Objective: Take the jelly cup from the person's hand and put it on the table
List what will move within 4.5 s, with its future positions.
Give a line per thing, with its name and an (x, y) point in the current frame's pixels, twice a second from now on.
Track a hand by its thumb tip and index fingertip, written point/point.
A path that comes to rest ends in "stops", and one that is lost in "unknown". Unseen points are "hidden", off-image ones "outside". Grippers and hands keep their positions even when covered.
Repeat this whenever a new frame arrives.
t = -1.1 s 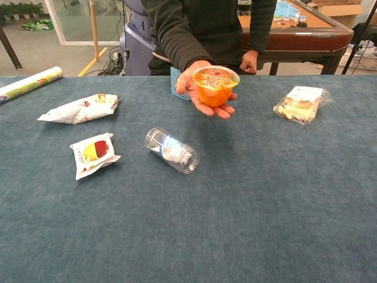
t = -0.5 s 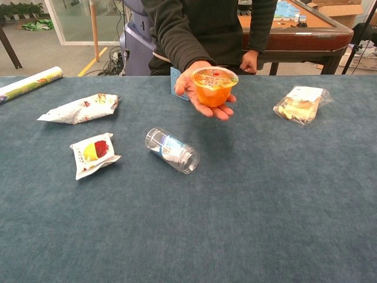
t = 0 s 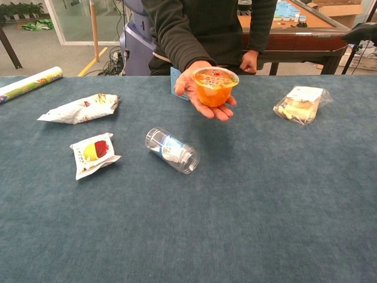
orange jelly cup: (215, 86) (215, 86) (215, 85) (213, 85) (213, 76) (279, 71) (292, 108) (285, 130) (286, 135) (286, 135)
robot hand: (376, 93)/(342, 38) (283, 100)/(237, 42) (230, 98)/(190, 50) (216, 104)/(184, 59) (210, 84)/(190, 62) (276, 79)/(254, 58) (289, 117)/(267, 97) (282, 137)/(258, 111) (316, 120)/(285, 81) (365, 92)/(332, 50)
human hand on the left: (179, 93)/(211, 117) (179, 93)/(211, 116) (179, 93)/(211, 115) (179, 93)/(211, 114) (179, 90)/(213, 105) (180, 90)/(213, 104) (181, 90)/(214, 105) stops

